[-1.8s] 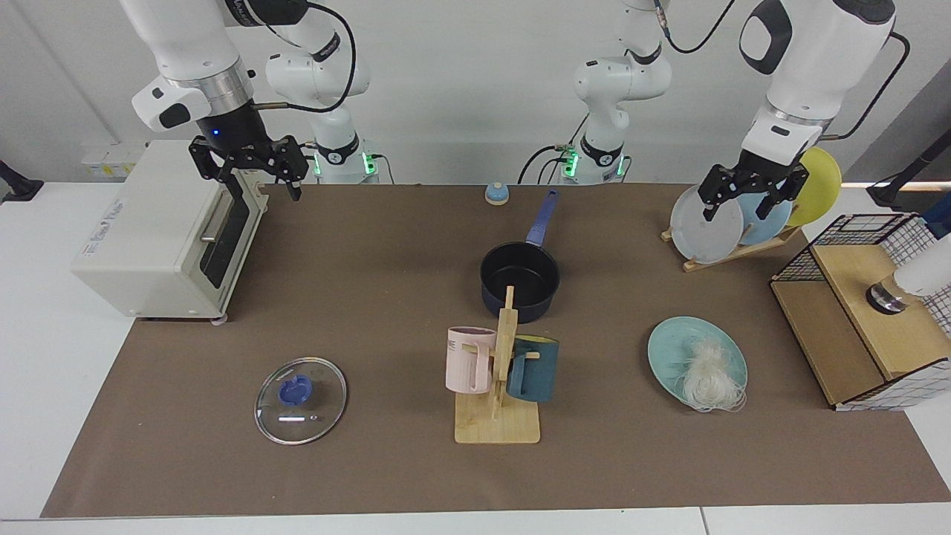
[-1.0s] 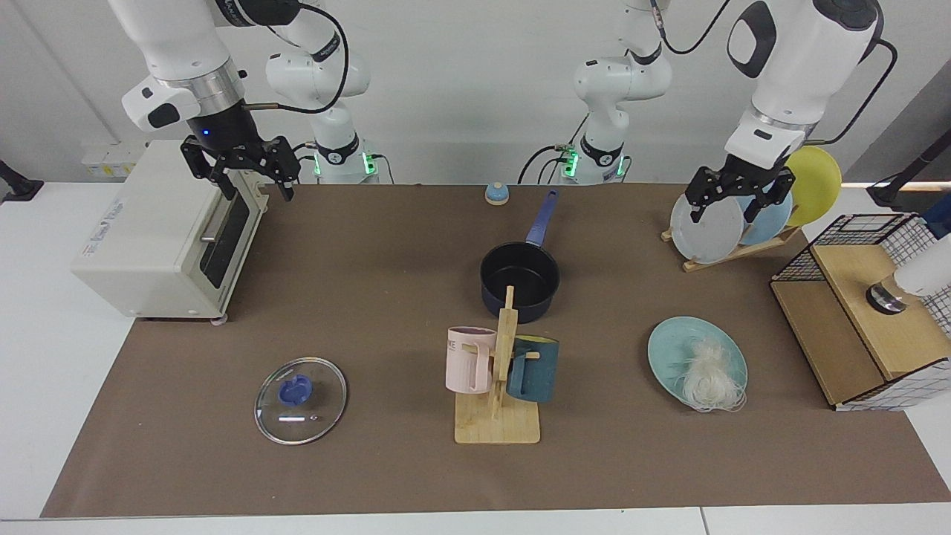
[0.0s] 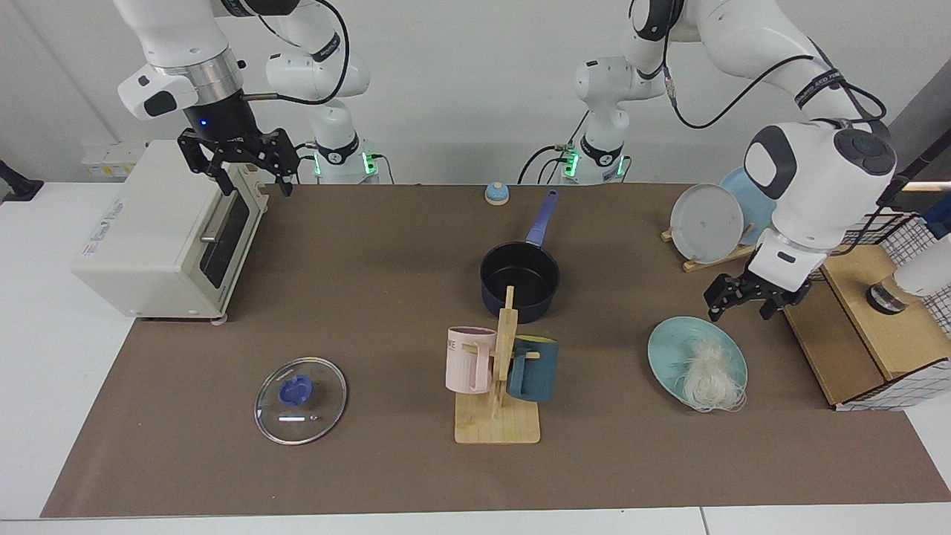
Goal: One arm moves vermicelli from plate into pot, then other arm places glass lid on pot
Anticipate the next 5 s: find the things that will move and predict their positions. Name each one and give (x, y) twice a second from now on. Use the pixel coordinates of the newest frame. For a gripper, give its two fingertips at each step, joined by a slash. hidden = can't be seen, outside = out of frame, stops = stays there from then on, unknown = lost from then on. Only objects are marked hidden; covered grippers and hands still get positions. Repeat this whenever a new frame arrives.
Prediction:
white vermicelli bundle: (710, 377) (711, 381) (712, 385) (718, 386) (695, 352) (647, 296) (565, 284) (531, 281) (523, 279) stops
robot's left gripper: (713, 316)/(761, 314) (699, 367)/(742, 364) (685, 375)/(726, 373) (692, 382)/(713, 381) (702, 354)/(723, 354) (626, 289)/(648, 287) (541, 276)/(560, 273) (507, 279)/(525, 276) (513, 282)/(547, 276) (594, 276)/(638, 276) (646, 272)/(695, 277)
robot's right gripper: (232, 192)/(287, 193) (235, 195)/(289, 197) (236, 195)/(291, 196) (240, 195)/(295, 196) (247, 195)/(302, 195) (247, 192)/(302, 192) (238, 191)/(294, 193) (231, 198)/(287, 201) (248, 322)/(302, 323) (255, 390)/(306, 390) (271, 402)/(318, 400)

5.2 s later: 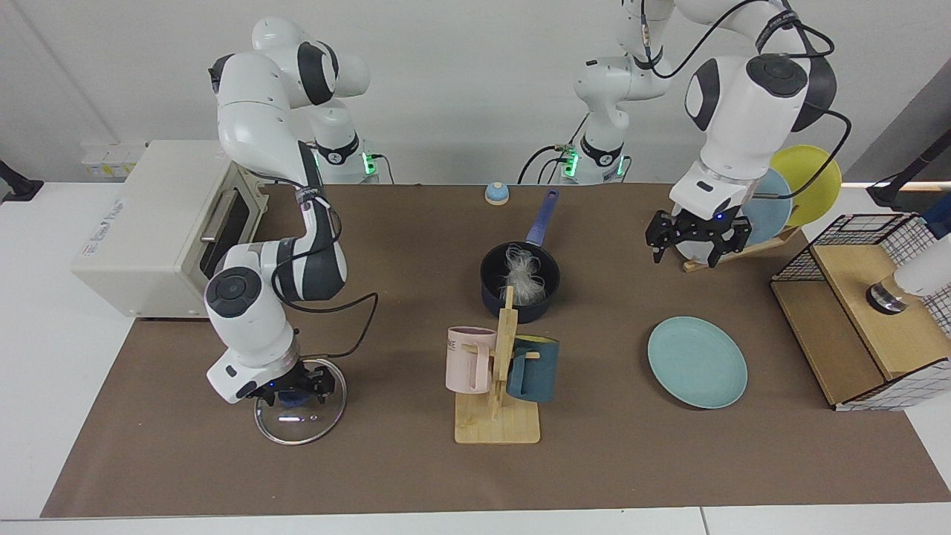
glass lid with blue knob: (300, 400) (300, 400) (299, 400) (317, 374) (395, 307) (484, 269) (520, 274) stops
robot's left gripper: (658, 259)/(709, 263) (684, 230)/(735, 230) (686, 222)/(735, 220) stops
robot's right gripper: (274, 401)/(320, 399) (269, 399)/(316, 396) (278, 399)/(312, 396) (277, 384)/(311, 381) (384, 292)/(417, 292) (475, 253)/(506, 258) (508, 271)/(537, 274) (510, 267)/(538, 270) (508, 266)/(537, 269) (508, 267)/(536, 270) (500, 260)/(543, 264)

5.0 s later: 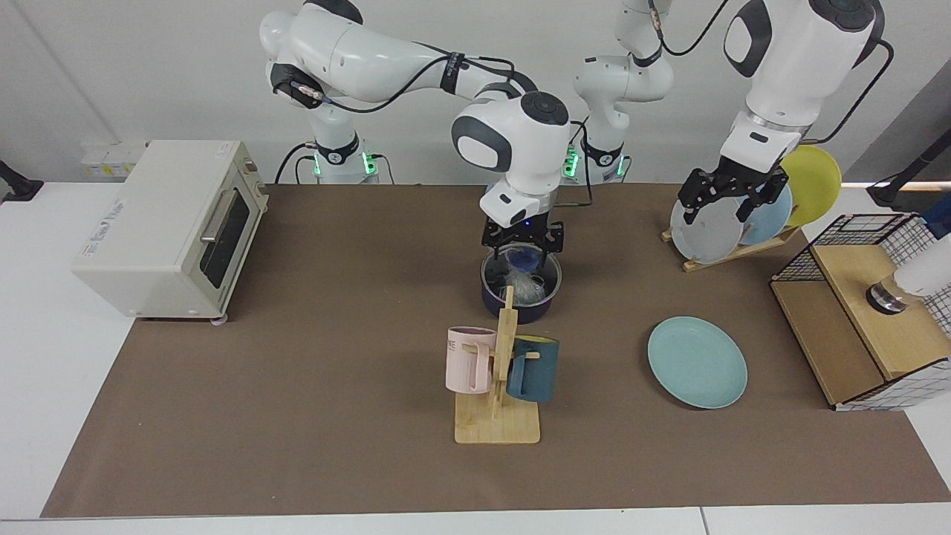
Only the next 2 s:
robot's right gripper: (498, 258)/(541, 262) (431, 225)/(480, 233) (316, 199)/(371, 207) (264, 211)/(317, 221) (236, 212)/(289, 217)

